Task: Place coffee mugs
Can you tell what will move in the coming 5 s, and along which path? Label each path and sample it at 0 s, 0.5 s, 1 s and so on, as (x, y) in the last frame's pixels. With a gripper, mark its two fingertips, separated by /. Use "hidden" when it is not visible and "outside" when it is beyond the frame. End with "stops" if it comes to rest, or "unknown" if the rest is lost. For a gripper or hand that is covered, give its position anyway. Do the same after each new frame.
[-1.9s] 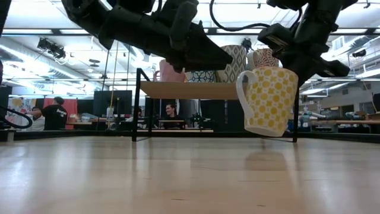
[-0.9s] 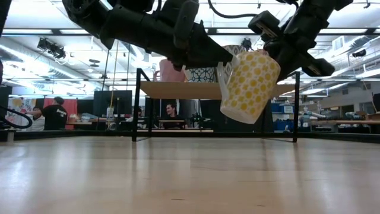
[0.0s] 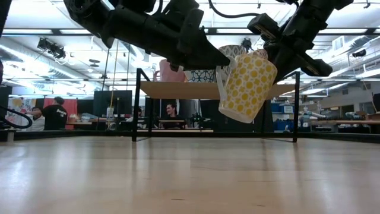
yellow dotted mug: (246, 88) (246, 88) (245, 89) (242, 93) (239, 96) (237, 94) (232, 86) (225, 79) (218, 73) (201, 50) (184, 31)
robot's left gripper: (223, 66)/(229, 62) (224, 65)/(227, 63) (224, 65)/(226, 64) (223, 66)/(226, 65) (222, 69)/(225, 68) (221, 66)/(224, 65) (218, 53)/(221, 51) (215, 56)/(218, 54) (207, 42)/(209, 40) (191, 20)/(193, 18) (174, 6)/(176, 3)
robot's right gripper: (263, 85)/(265, 86) (263, 85)/(265, 86) (262, 83)/(267, 87) (260, 82)/(268, 88) (261, 81)/(271, 89) (272, 83)/(281, 90) (273, 71)/(282, 79) stops

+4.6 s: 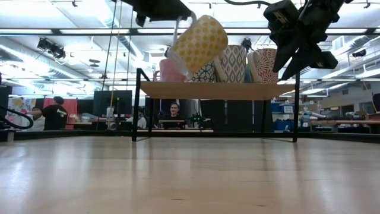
yellow dotted mug: (198, 45) (181, 28) (159, 25) (154, 34) stops
robot's left gripper: (188, 16)/(190, 14) (171, 2)/outside outside (149, 10)/(151, 9) stops
robot's right gripper: (274, 73)/(282, 80) (276, 71)/(284, 79) (276, 71)/(284, 79) (276, 71)/(284, 79) (248, 48)/(254, 58) outside/(216, 5) (193, 4)/(194, 10) (180, 17)/(180, 20) (178, 15)/(178, 19) (174, 24)/(173, 27) (170, 28)/(169, 31)

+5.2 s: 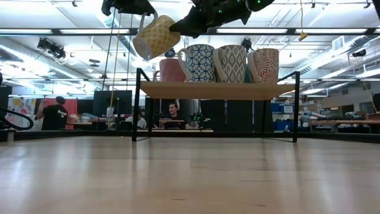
yellow dotted mug: (156, 36) (155, 35) (158, 35) (161, 37) (163, 39) (165, 40) (167, 41) (169, 44) (170, 46) stops
robot's left gripper: (151, 12)/(154, 10) (151, 12)/(154, 10) (150, 14)/(153, 12) (149, 13)/(153, 11) outside (134, 30)/(137, 29) (143, 47)/(146, 47) (143, 48)/(146, 48) (144, 47)/(147, 47) (147, 47)/(150, 47) (151, 19)/(153, 17)
robot's right gripper: (170, 28)/(169, 31) (170, 27)/(169, 28) (171, 27)/(170, 28) (172, 26)/(172, 26) (174, 28)/(174, 29) (175, 26)/(175, 26) (178, 31)/(177, 32) (178, 35)/(178, 35) (180, 37)/(180, 38) stops

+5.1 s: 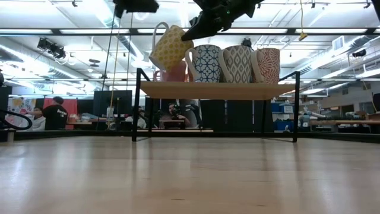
yellow dotted mug: (171, 48) (171, 48) (171, 48) (171, 48) (171, 48) (172, 49) (171, 49) (170, 50) (169, 51) (167, 52) (166, 54)
robot's left gripper: (156, 12)/(158, 9) (159, 8)/(161, 2) (160, 5)/outside (160, 13)/(164, 4) (162, 31)/(167, 28) (163, 36)/(165, 35) (164, 35)/(165, 35) (162, 34)/(164, 33) (161, 35)/(163, 34) (160, 37)/(162, 36) (160, 42)/(162, 41)
robot's right gripper: (182, 38)/(181, 38) (182, 38)/(181, 38) (182, 38)/(181, 38) (182, 38)/(181, 38) (182, 38)/(182, 38) (182, 39)/(182, 39) (182, 38)/(182, 39) (182, 38)/(181, 38) (182, 38)/(180, 39) (184, 38)/(181, 38) (189, 19)/(187, 20)

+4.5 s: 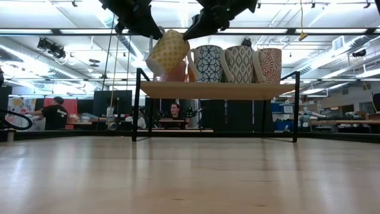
yellow dotted mug: (167, 52) (166, 54) (165, 57) (163, 56) (162, 56) (166, 59) (167, 59) (168, 60) stops
robot's left gripper: (160, 37)/(162, 36) (160, 42)/(162, 41) (160, 43)/(162, 43) (156, 39)/(159, 39) (156, 39)/(159, 38) (159, 43)/(162, 42) (157, 46)/(161, 45) (158, 49)/(162, 48) (158, 52)/(162, 52) (156, 55)/(163, 54) (152, 48)/(161, 47)
robot's right gripper: (184, 38)/(181, 38) (189, 19)/(187, 20) (191, 15)/(190, 16) stops

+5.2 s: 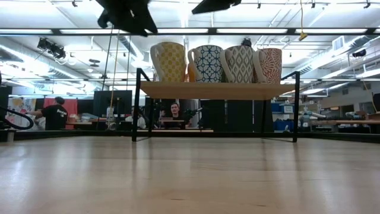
robot's left gripper: (149, 35)/(157, 32) outside outside (96, 10)/(92, 2) (101, 34)/(98, 29) (100, 42)/(97, 38) (101, 49)/(98, 45) (102, 51)/(100, 48) (102, 60)/(99, 57) (101, 65)/(98, 64) (102, 61)/(99, 59)
robot's right gripper: (194, 13)/(192, 13) outside outside outside outside (304, 5)/(296, 15) (309, 14)/(302, 23) (301, 37)/(294, 45) (291, 62)/(288, 67) stops

